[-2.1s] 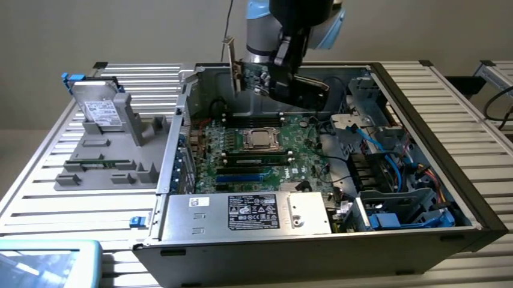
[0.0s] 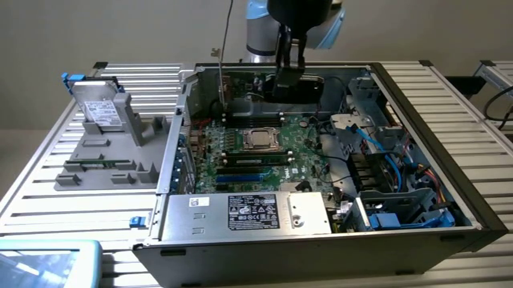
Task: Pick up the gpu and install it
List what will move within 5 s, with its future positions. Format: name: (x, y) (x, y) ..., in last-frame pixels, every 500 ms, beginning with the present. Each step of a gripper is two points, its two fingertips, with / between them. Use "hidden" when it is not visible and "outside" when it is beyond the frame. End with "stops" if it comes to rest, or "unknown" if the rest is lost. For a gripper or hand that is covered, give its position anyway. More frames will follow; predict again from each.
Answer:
graphics card: (270, 87) (269, 89) (269, 92) (269, 96) (267, 97) (266, 98) (267, 99) (267, 101) (267, 103) stops
gripper: (279, 85)/(279, 93) (277, 86)/(278, 94) (276, 88)/(278, 96) (277, 94)/(278, 101) (275, 95)/(278, 102) (273, 95)/(275, 102) (273, 96)/(275, 103) (274, 99)/(276, 105) (273, 101)/(275, 108) stops

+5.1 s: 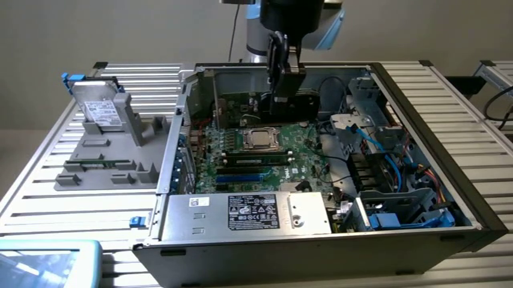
graphics card: (267, 107) (266, 109) (265, 111) (264, 112) (263, 112) (262, 111) (261, 111) (255, 112) (251, 114) (248, 118) (247, 123)
gripper: (274, 105)/(276, 111) (273, 106)/(275, 113) (272, 109)/(273, 116) (271, 110)/(273, 116) (271, 110)/(272, 117) (271, 110)/(272, 116) (269, 108)/(271, 114) (265, 109)/(266, 116) (258, 111)/(259, 117) (256, 115)/(257, 121) (255, 119)/(255, 126)

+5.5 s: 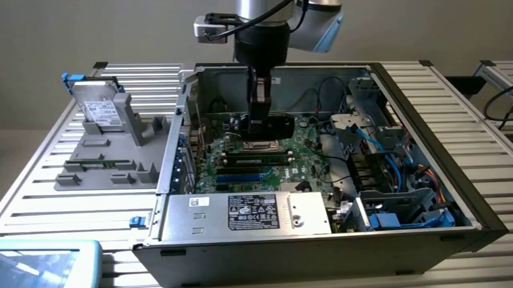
graphics card: (246, 127) (246, 132) (245, 137) (244, 142) (244, 146) (244, 149) (244, 152) stops
gripper: (254, 123)/(254, 130) (254, 128)/(254, 135) (253, 133)/(254, 140) (253, 137)/(253, 144) (253, 142)/(253, 148) (252, 145)/(253, 152) (252, 148)/(252, 155) stops

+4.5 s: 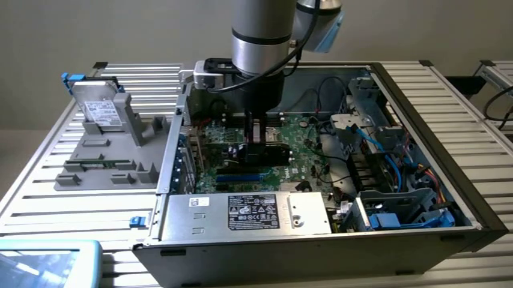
graphics card: (244, 154) (243, 154) (243, 154) (243, 155) (242, 156) (241, 157) (239, 159) (236, 161) stops
gripper: (251, 151)/(252, 159) (251, 151)/(252, 158) (251, 151)/(251, 158) (251, 151)/(251, 158) (250, 153)/(251, 159) (250, 155)/(250, 162) (247, 156)/(247, 163) (245, 157)/(245, 164) stops

